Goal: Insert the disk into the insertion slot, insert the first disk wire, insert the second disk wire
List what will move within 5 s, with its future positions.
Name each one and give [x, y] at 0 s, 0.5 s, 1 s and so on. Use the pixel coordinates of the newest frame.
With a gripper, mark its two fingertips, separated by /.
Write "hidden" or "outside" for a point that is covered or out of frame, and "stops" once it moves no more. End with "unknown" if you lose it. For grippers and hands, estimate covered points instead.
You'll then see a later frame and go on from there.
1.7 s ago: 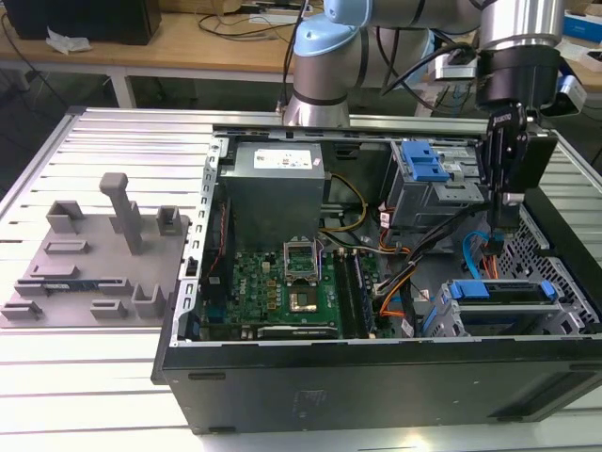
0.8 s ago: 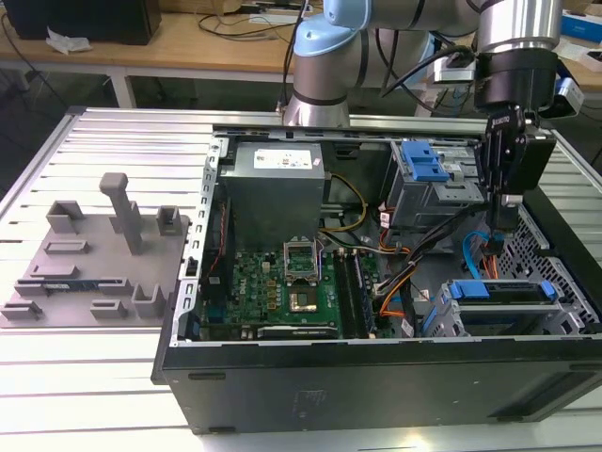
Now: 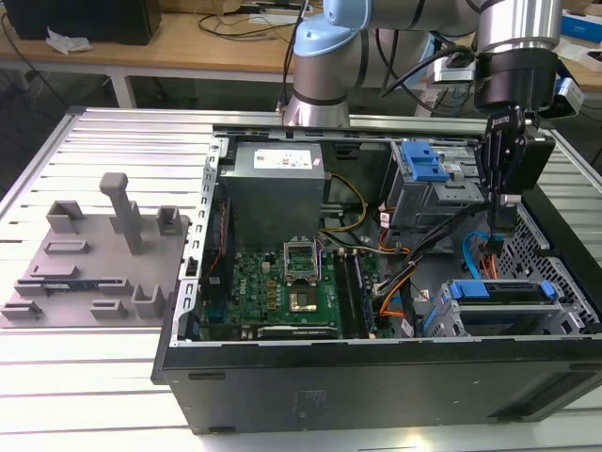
gripper: [502, 227]/[505, 228] [504, 231]/[506, 232] [510, 229]/[513, 230] [513, 224]/[516, 225] [524, 222]/[527, 223] [530, 232]/[533, 234] [527, 236]/[530, 239] [521, 235]/[523, 238] stops

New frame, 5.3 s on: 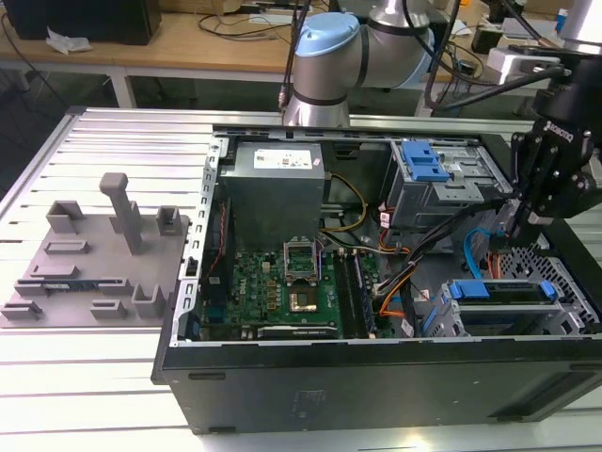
black power connector with red and orange wires: [497, 251] [498, 254] [501, 257] [505, 261] [507, 263] stops
gripper: [522, 236]/[525, 239] [526, 242]/[529, 246] [525, 244]/[528, 249] [531, 261]/[534, 265] [534, 262]/[537, 267] stops

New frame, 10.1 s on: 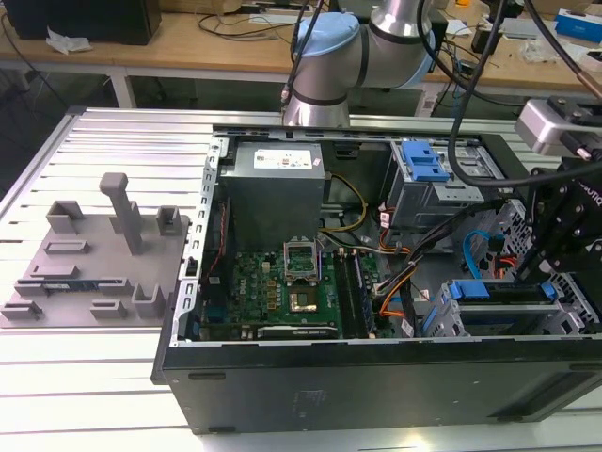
gripper: [530, 273]/[533, 278] [529, 274]/[532, 279] [528, 275]/[531, 280] [527, 276]/[530, 281] [526, 277]/[529, 282] [524, 272]/[532, 287] [523, 260]/[539, 289] [527, 253]/[544, 282] [530, 247]/[548, 276] [532, 239]/[550, 267] [532, 238]/[550, 266]

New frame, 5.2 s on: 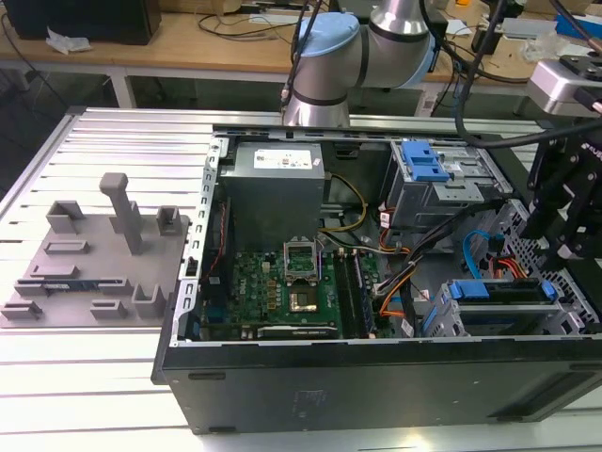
gripper: [532, 238]/[550, 266] [531, 236]/[549, 265] [531, 236]/[549, 264] [529, 230]/[548, 254] [518, 227]/[537, 251] [506, 225]/[525, 246] [499, 231]/[510, 243] [494, 232]/[506, 244] [496, 236]/[503, 243] stops

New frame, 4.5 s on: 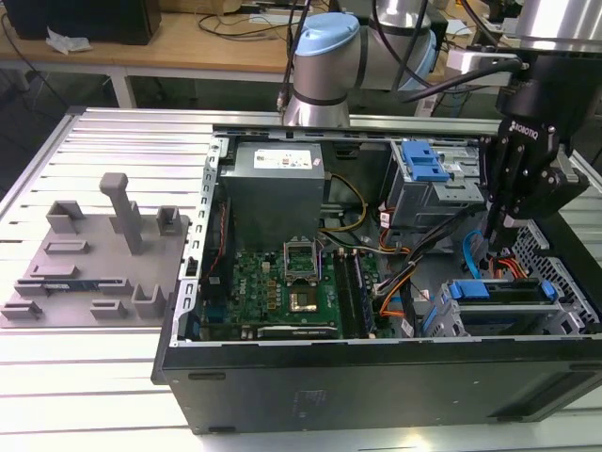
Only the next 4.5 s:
gripper: [495, 238]/[502, 245] [496, 240]/[501, 245] [496, 241]/[500, 244] [496, 241]/[499, 245] [497, 243]/[500, 247] [498, 248]/[501, 252] [507, 254]/[510, 258] [509, 256]/[511, 260] stops

